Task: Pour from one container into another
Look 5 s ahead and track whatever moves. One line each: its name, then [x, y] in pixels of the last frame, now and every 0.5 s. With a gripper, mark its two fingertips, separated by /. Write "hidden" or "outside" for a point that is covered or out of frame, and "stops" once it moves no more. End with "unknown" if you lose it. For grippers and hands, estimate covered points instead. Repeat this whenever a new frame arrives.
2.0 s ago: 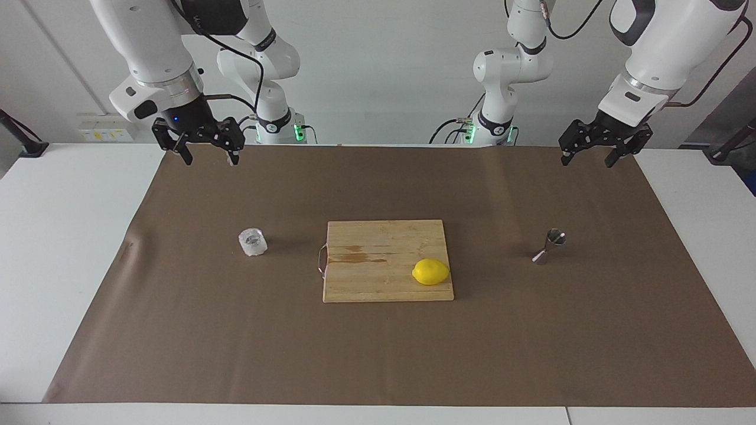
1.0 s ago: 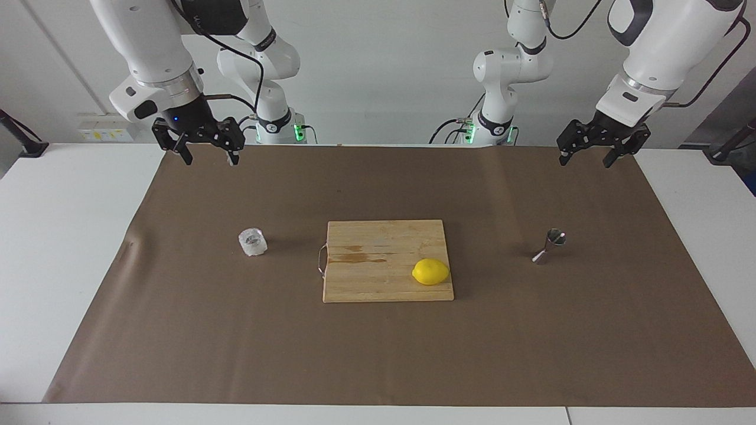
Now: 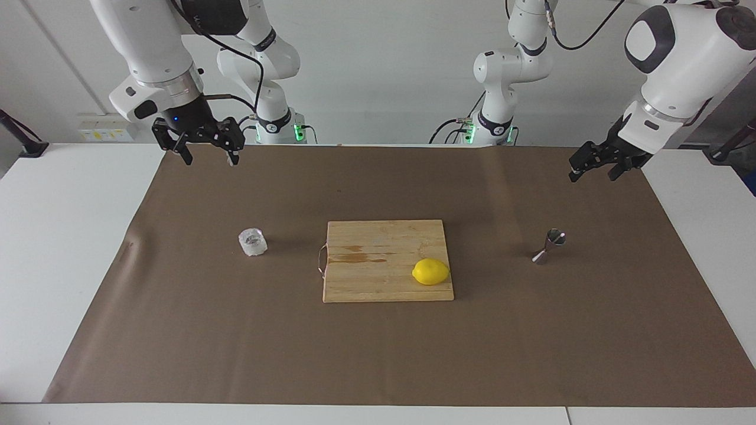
robot's left gripper: [575, 179]/[612, 177] [583, 215]/[598, 197] [582, 226]/[577, 199] [588, 232]/[571, 205] [586, 245]/[567, 215] [587, 258]/[565, 229] [572, 253]/[552, 224] [565, 248]/[547, 220] [566, 248]/[547, 220] [561, 249]/[545, 224] [555, 246]/[544, 228]

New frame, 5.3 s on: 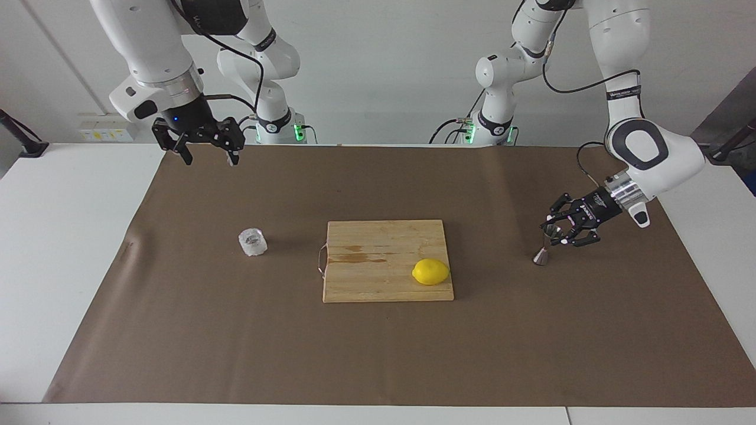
metal jigger: [547, 247] [550, 246] [503, 240] [430, 242] [397, 245] [373, 247] stops
robot's left gripper: [554, 245]/[545, 230] [560, 246]/[549, 231] [515, 240]/[504, 222] [437, 242]/[425, 225] [389, 241]/[374, 227] [377, 250]/[363, 238] [379, 251]/[360, 236] [380, 248]/[354, 224] [399, 242]/[378, 212] [423, 245]/[413, 218] [442, 252]/[445, 229]
robot's right gripper: [192, 161]/[235, 161] [192, 161]/[235, 161] [192, 161]/[235, 161] [192, 161]/[235, 161] [192, 161]/[235, 161] [192, 161]/[235, 161] [192, 161]/[235, 161] [192, 161]/[235, 161] [193, 160]/[235, 160] [199, 174]/[241, 164] [213, 199]/[242, 176]

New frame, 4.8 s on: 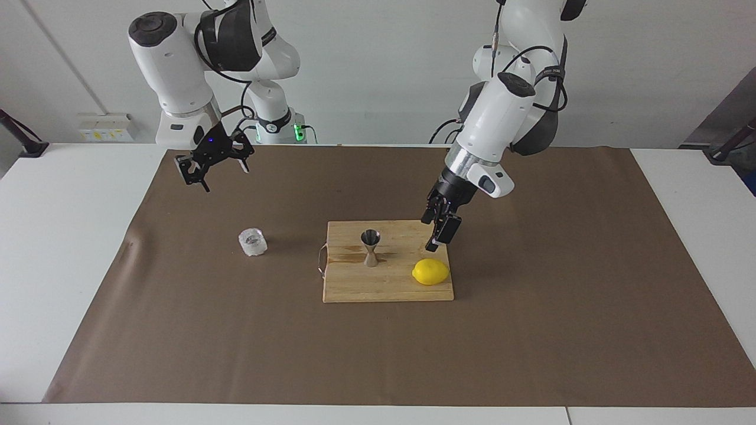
small clear cup: [253, 242] [253, 242] [253, 242] [253, 242] [253, 242] [253, 242] [254, 242] [262, 240] [283, 236] [313, 228] [335, 223]
robot's left gripper: [431, 248]/[425, 223] [464, 251]/[478, 231] [531, 237]/[554, 221] [557, 216]/[597, 215] [551, 197]/[591, 196] [556, 197]/[596, 196] [574, 175]/[616, 174] [582, 171]/[622, 172] [577, 164]/[618, 166] stops
robot's right gripper: [208, 188]/[244, 170] [229, 223]/[248, 196] [239, 249]/[250, 221] [248, 251]/[255, 223] [253, 256]/[258, 229] [248, 258]/[254, 232] [253, 257]/[258, 236] [262, 254]/[265, 240] [287, 249]/[291, 233] [314, 241]/[319, 226] [331, 237]/[336, 222]

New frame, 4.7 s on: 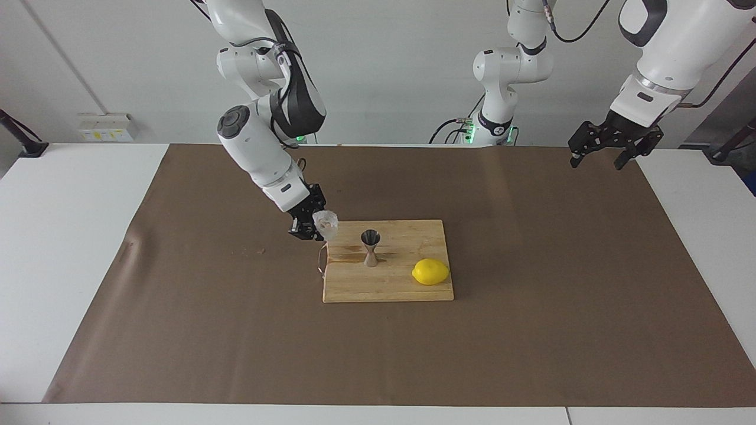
small clear cup: [326, 224] [342, 221] [352, 222] [354, 226] [354, 230] [350, 237] stops
robot's right gripper: [321, 239]/[326, 224] [334, 237]/[340, 222] [343, 235]/[349, 222] [340, 239]/[345, 226] [345, 245]/[347, 232] [341, 250]/[342, 237] [347, 252]/[345, 240] [346, 254]/[340, 242] [349, 253]/[342, 242] stops

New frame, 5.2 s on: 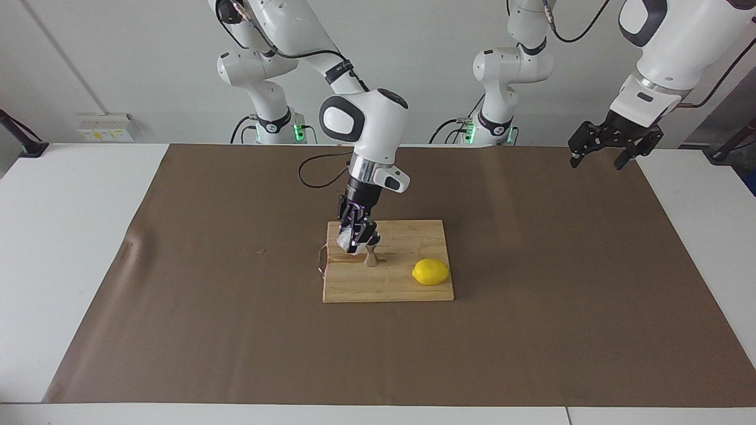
small clear cup: [352, 238] [352, 236] [352, 234] [341, 237] [315, 243] [295, 247] [267, 247] [245, 244] [239, 243] stops
robot's right gripper: [351, 252]/[343, 241] [348, 250]/[342, 238] [348, 246]/[346, 233] [335, 250]/[335, 236] [308, 257]/[311, 242] [294, 261]/[297, 246] [266, 260]/[269, 246] [242, 258]/[245, 244] [231, 260]/[238, 233] [213, 231]/[229, 204] [234, 218]/[265, 197]

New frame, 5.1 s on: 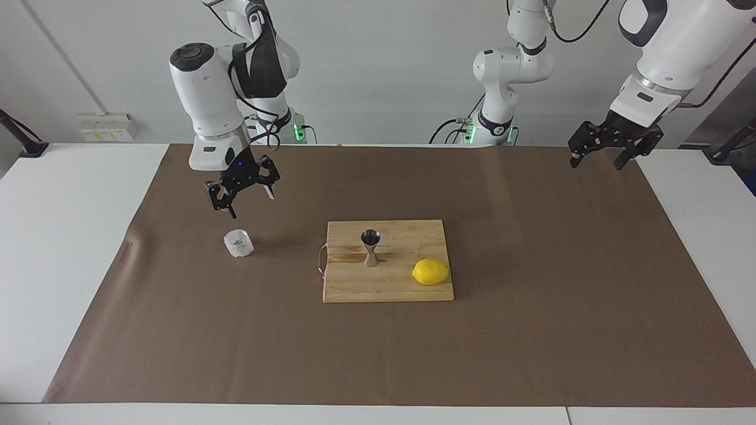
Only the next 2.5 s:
robot's right gripper: [235, 215]/[270, 198] [228, 190]/[269, 183] [205, 161]/[249, 160] [195, 149]/[239, 152] [193, 149]/[237, 152] [180, 148]/[224, 152]

